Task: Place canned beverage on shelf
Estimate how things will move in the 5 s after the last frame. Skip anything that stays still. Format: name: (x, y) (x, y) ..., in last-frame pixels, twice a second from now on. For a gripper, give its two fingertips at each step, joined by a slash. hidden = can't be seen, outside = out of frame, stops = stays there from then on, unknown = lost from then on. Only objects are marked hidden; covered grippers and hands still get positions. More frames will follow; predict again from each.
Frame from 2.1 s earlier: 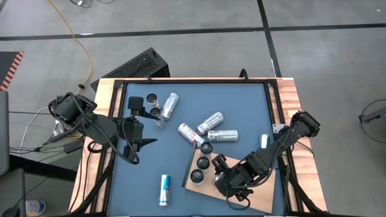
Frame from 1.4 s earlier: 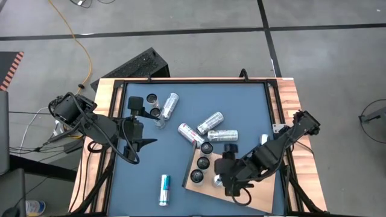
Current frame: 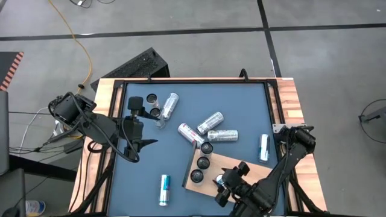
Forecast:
blue and silver can: (221, 179) (223, 179) (223, 180) (223, 180) (223, 179) (224, 181) (226, 189) (225, 192) (223, 191) (221, 191) (219, 190)
robot's right gripper: (215, 180)/(224, 170) (219, 182)/(226, 170) (226, 189)/(234, 177) (224, 188)/(233, 179) (220, 183)/(229, 174) (219, 179)/(225, 173) (222, 190)/(226, 184) (221, 195)/(224, 186) (212, 208)/(212, 198) (220, 197)/(217, 188) (220, 196)/(215, 189)

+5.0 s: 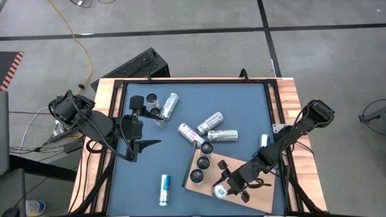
robot's left gripper: (164, 120)/(162, 140) (164, 120)/(162, 140) (164, 120)/(162, 140) (164, 120)/(162, 140) (164, 120)/(162, 140) (164, 120)/(162, 140) (164, 120)/(162, 140) (164, 120)/(162, 140) (158, 135)/(164, 148) (150, 150)/(159, 159) (156, 152)/(163, 164)
robot's right gripper: (220, 196)/(215, 189) (222, 196)/(217, 189) (221, 194)/(215, 187) (218, 194)/(212, 186) (216, 192)/(209, 181) (217, 192)/(209, 182) (218, 193)/(211, 181) (230, 188)/(224, 177) (238, 161)/(240, 150) (250, 148)/(259, 141) (261, 148)/(272, 146)

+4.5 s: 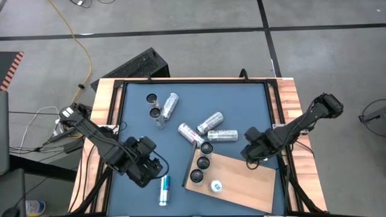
blue and silver can: (264, 148) hidden hidden hidden (245, 137) (235, 140) (233, 148) (230, 156) (229, 158) (230, 160) (220, 168)
robot's left gripper: (150, 150)/(159, 159) (156, 152)/(163, 164) (157, 150)/(163, 163) (158, 149)/(164, 162) (159, 147)/(165, 160) (160, 145)/(166, 158) (161, 142)/(167, 155) (162, 141)/(168, 154) (162, 141)/(168, 154) stops
robot's right gripper: (250, 148)/(259, 141) (261, 148)/(272, 146) (260, 151)/(270, 150) (259, 149)/(266, 148) (238, 140)/(244, 136) (232, 147)/(236, 141) (226, 157)/(230, 151) (226, 161)/(230, 155) (224, 164)/(228, 157) (226, 165)/(230, 158) (218, 173)/(221, 165)

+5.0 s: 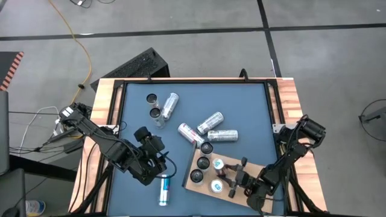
robot's right gripper: (218, 173)/(221, 165) (219, 170)/(224, 161) (215, 172)/(220, 161) (220, 176)/(224, 165) (221, 170)/(224, 159) (214, 170)/(216, 158) (211, 168)/(213, 157) (210, 168)/(213, 157) (210, 169)/(212, 158) (214, 170)/(216, 161) (219, 169)/(221, 159)

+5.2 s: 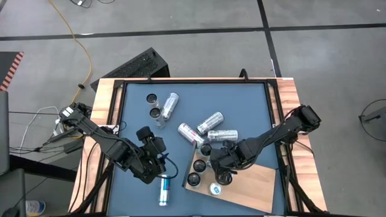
blue and silver can: (220, 167) (221, 166) (223, 163) (223, 160) (228, 156) (230, 155) (226, 157) (224, 159) (227, 157) (227, 136) (237, 124)
robot's right gripper: (217, 169)/(219, 160) (217, 170)/(219, 160) (217, 168)/(221, 158) (220, 163)/(222, 157) (225, 157)/(229, 152) (230, 156)/(234, 151) (224, 159)/(227, 154) (224, 161)/(227, 156) (224, 160)/(229, 152) (225, 136)/(231, 131) (237, 115)/(243, 113)

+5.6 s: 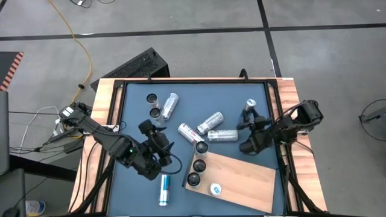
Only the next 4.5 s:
silver printed can: (223, 136) (223, 137) (223, 141) (223, 145) stops
robot's right gripper: (245, 110)/(251, 108) (241, 115)/(251, 113) (242, 122)/(251, 119) (244, 124)/(253, 120) (249, 118)/(258, 113) (248, 112)/(257, 107) (246, 114)/(254, 109) (244, 112)/(253, 108) (244, 114)/(253, 109) (245, 117)/(253, 111)

